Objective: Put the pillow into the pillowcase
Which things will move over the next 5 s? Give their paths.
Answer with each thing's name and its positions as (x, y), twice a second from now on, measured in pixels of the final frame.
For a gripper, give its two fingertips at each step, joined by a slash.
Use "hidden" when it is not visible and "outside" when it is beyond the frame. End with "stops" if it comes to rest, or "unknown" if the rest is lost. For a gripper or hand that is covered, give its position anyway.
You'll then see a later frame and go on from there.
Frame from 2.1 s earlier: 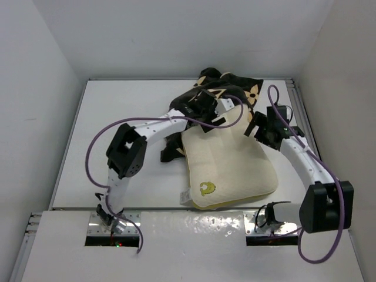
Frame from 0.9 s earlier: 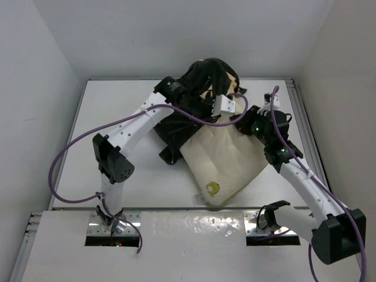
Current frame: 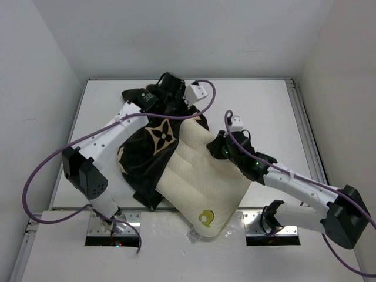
cream pillow with yellow trim: (201, 176) (199, 177) (199, 177) (202, 175) (208, 170) (209, 171) (209, 172) (210, 172) stops
black flower-patterned pillowcase: (156, 140) (156, 140) (156, 140) (158, 135) (163, 131) (166, 133) stops
robot's left gripper: (175, 105)/(182, 118) (181, 113)/(189, 124) (183, 118)/(187, 124) (203, 115)/(203, 116) (203, 109)/(204, 110) (216, 132)/(216, 133) (217, 140)/(217, 141) (204, 117)/(210, 138) (157, 149)/(163, 163) (178, 142)/(184, 157) (186, 149)/(186, 151)
robot's right gripper: (208, 145)/(209, 145) (208, 149)/(208, 149) (208, 149)/(209, 149) (210, 146)/(211, 146) (211, 138)/(211, 138) (211, 138)/(211, 138) (226, 133)/(226, 134) (221, 133)/(237, 139) (223, 143)/(239, 144) (227, 148)/(248, 149) (225, 156)/(239, 155)

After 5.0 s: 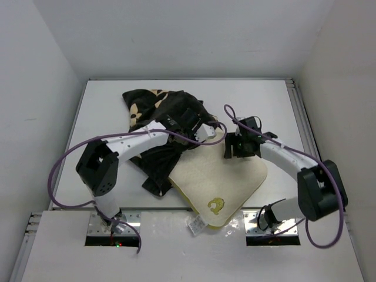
cream pillow with yellow trim: (213, 172) (209, 167) (212, 164) (214, 164) (212, 162) (205, 159) (194, 157) (192, 157) (191, 157) (190, 157) (194, 156)
black flower-patterned pillowcase: (167, 133) (167, 129) (174, 129) (178, 132) (183, 128) (177, 121) (170, 116) (170, 114) (169, 113) (166, 112) (176, 109)
robot's left gripper: (186, 149)/(186, 151) (198, 138)/(198, 139) (200, 156)/(199, 158) (178, 122)/(188, 142) (151, 144)/(154, 148) (153, 161)/(158, 181) (147, 164)/(148, 165) (137, 154)/(138, 155) (137, 159)/(138, 160) (140, 160)/(141, 161) (149, 143)/(150, 144)
robot's right gripper: (225, 156)/(239, 155) (221, 150)/(221, 150) (230, 141)/(230, 141) (246, 152)/(246, 152) (242, 153)/(242, 153) (231, 152)/(231, 152) (205, 140)/(225, 142) (233, 121)/(238, 121) (214, 131)/(226, 130) (208, 127)/(211, 127) (221, 127)/(221, 127)

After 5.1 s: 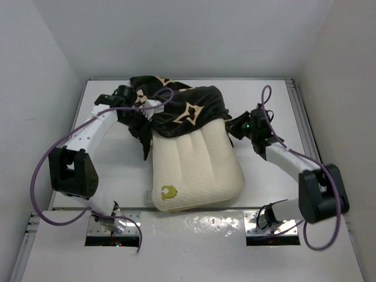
cream pillow with yellow trim: (194, 156) (183, 131) (179, 121) (180, 139) (180, 139) (179, 139) (172, 136) (169, 132) (169, 127) (167, 120) (178, 126)
black flower-patterned pillowcase: (178, 109) (188, 97) (177, 90) (170, 103) (170, 104) (172, 102) (172, 98) (170, 96) (168, 94) (163, 92) (166, 94)
robot's left gripper: (150, 139)/(151, 140) (141, 100)/(142, 100) (131, 92)/(132, 93) (136, 144)/(137, 144) (122, 117)/(135, 127) (170, 103)/(179, 118) (168, 110)/(170, 112) (178, 115)/(178, 117) (172, 125)/(173, 130) (122, 114)/(123, 115) (112, 137)/(124, 141)
robot's right gripper: (222, 124)/(222, 124) (242, 109)/(242, 109) (264, 84)/(264, 84) (208, 139)/(221, 145) (219, 150)/(237, 160) (218, 163)/(229, 178) (199, 165)/(208, 180) (192, 158)/(192, 159) (189, 145)/(192, 147) (194, 143)/(198, 142) (210, 118)/(218, 119)

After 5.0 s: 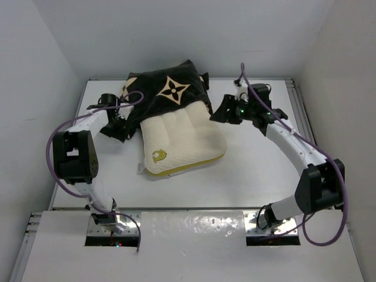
cream pillow with yellow trim: (179, 126) (179, 126) (171, 127) (172, 130) (180, 128) (190, 114) (196, 110) (194, 145) stops
black flower-patterned pillowcase: (166, 94) (166, 94) (164, 93) (165, 95) (172, 94) (179, 83) (185, 82) (190, 107) (190, 108) (192, 109) (195, 109)
robot's left gripper: (112, 137)/(124, 141) (118, 133)/(131, 141) (127, 132)/(128, 133) (133, 138)/(134, 139) (130, 128)/(131, 129) (129, 123)/(130, 124) (134, 129)/(135, 129) (127, 117)/(136, 122) (164, 140)/(165, 155) (188, 165)/(184, 188) (186, 171)/(186, 173)
robot's right gripper: (211, 118)/(218, 119) (216, 119)/(225, 121) (197, 123)/(210, 126) (202, 123)/(202, 123) (216, 86)/(216, 87) (232, 81)/(232, 81) (250, 68)/(250, 69) (228, 128)/(228, 128) (236, 134)/(236, 135) (241, 142)/(241, 143) (244, 153)/(244, 153)

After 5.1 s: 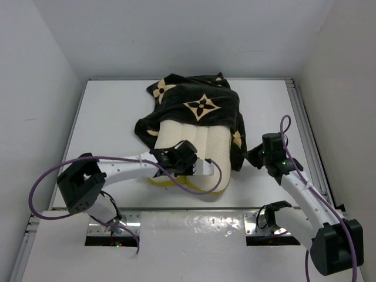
cream pillow with yellow trim: (193, 144) (198, 119) (200, 118) (202, 113) (200, 106) (188, 89) (192, 89) (213, 101) (231, 108) (232, 113) (233, 113)
black flower-patterned pillowcase: (196, 109) (212, 108) (211, 106) (210, 106) (207, 107) (207, 106) (221, 119) (246, 128) (265, 112) (266, 106) (260, 103)
robot's left gripper: (186, 165)/(186, 167) (176, 121)/(177, 123) (185, 119)/(186, 121) (186, 116)/(188, 119) (182, 102)/(184, 104) (184, 77)/(186, 80) (182, 57)/(184, 60) (203, 85)/(204, 87) (215, 113)/(216, 115) (216, 115)/(217, 118) (217, 120)/(218, 123)
robot's right gripper: (244, 154)/(244, 154) (235, 156)/(235, 156) (232, 156)/(247, 166) (227, 144)/(241, 154) (214, 143)/(214, 143) (189, 115)/(189, 115) (183, 89)/(183, 89) (205, 97)/(205, 97) (245, 108)/(246, 108) (240, 102)/(254, 110) (258, 118)/(259, 119)

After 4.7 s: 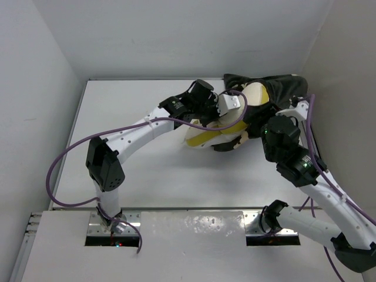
cream pillow with yellow trim: (233, 114) (232, 113) (230, 108) (229, 107) (235, 108) (237, 108) (238, 109) (230, 97) (214, 76) (198, 55) (197, 48)
black flower-patterned pillowcase: (264, 105) (258, 102) (249, 101) (247, 102) (253, 103) (256, 104) (257, 104) (244, 101) (219, 96) (195, 90) (189, 88)
robot's left gripper: (217, 117)/(218, 120) (216, 118)/(218, 125) (178, 79)/(190, 90) (182, 126)/(190, 127) (201, 128)/(210, 129) (212, 129)/(212, 129) (210, 127)/(217, 127) (223, 130)/(223, 130) (191, 121)/(191, 121) (135, 75)/(136, 76) (125, 46)/(126, 46)
robot's right gripper: (248, 106)/(258, 113) (258, 118)/(259, 119) (260, 97)/(260, 97) (263, 93)/(263, 93) (264, 93)/(265, 94) (269, 95)/(270, 95) (271, 94)/(271, 95) (271, 96)/(271, 96) (272, 83)/(272, 84) (259, 40)/(259, 40) (277, 46)/(278, 46)

